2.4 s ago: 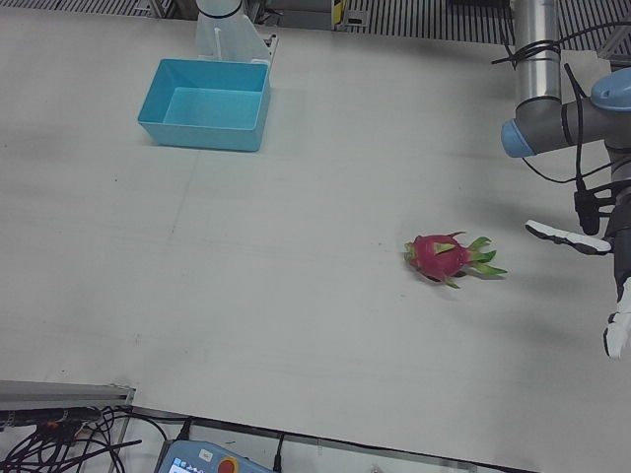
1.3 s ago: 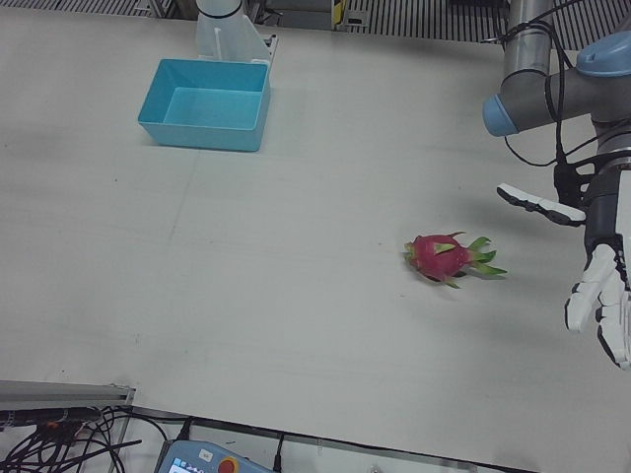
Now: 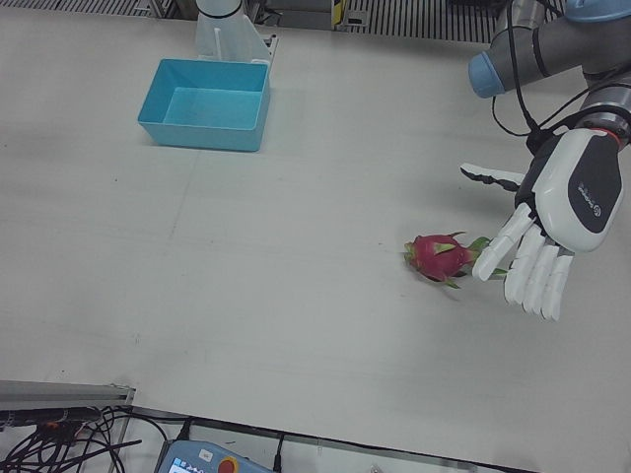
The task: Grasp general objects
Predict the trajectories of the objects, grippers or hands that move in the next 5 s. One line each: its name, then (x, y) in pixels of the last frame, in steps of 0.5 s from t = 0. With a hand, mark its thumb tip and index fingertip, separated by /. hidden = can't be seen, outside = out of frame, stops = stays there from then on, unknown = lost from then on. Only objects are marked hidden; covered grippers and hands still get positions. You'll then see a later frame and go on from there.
white five-fingered robot hand: (462, 169)/(479, 277) (469, 188)/(461, 278) (475, 208)/(442, 279) (479, 224)/(448, 289) (477, 227)/(446, 291) (472, 227)/(440, 290) (468, 227)/(435, 290) (455, 226)/(419, 287) (442, 226)/(403, 283) (442, 229)/(404, 286) (442, 231)/(411, 287)

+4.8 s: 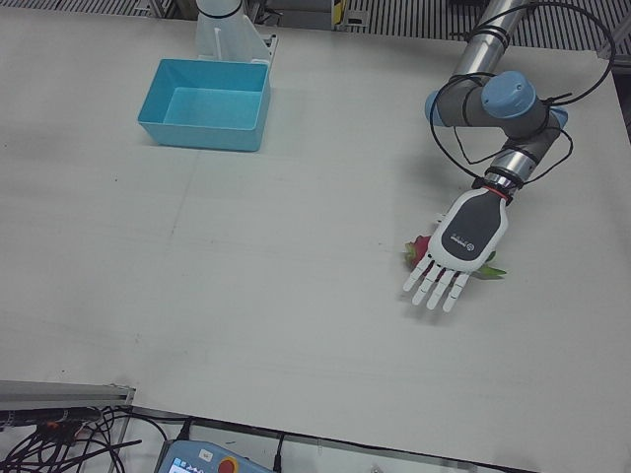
pink dragon fruit: (448, 258) (446, 256) (444, 253) (421, 238) (391, 216) (374, 189) (352, 161) (314, 122) (276, 83) (240, 57) (208, 52)
white five-fingered robot hand: (444, 231)/(406, 289) (441, 231)/(416, 284) (438, 232)/(426, 280) (415, 218)/(406, 266) (385, 195)/(375, 244) (367, 170)/(351, 216) (346, 142)/(324, 186) (311, 105)/(285, 142) (275, 67)/(246, 99) (241, 42)/(209, 69) (209, 37)/(176, 62)

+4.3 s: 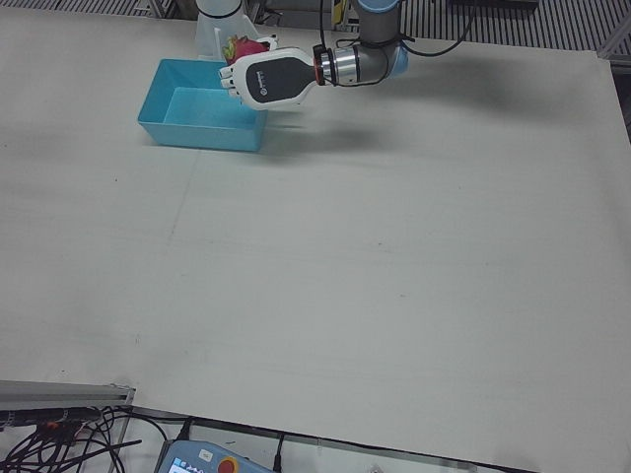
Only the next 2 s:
pink dragon fruit: (252, 59) (220, 54) (187, 49) (170, 58) (199, 104)
white five-fingered robot hand: (253, 43)/(222, 72) (221, 39)/(189, 65) (189, 34)/(156, 58) (167, 28)/(128, 52) (178, 18)/(124, 50)

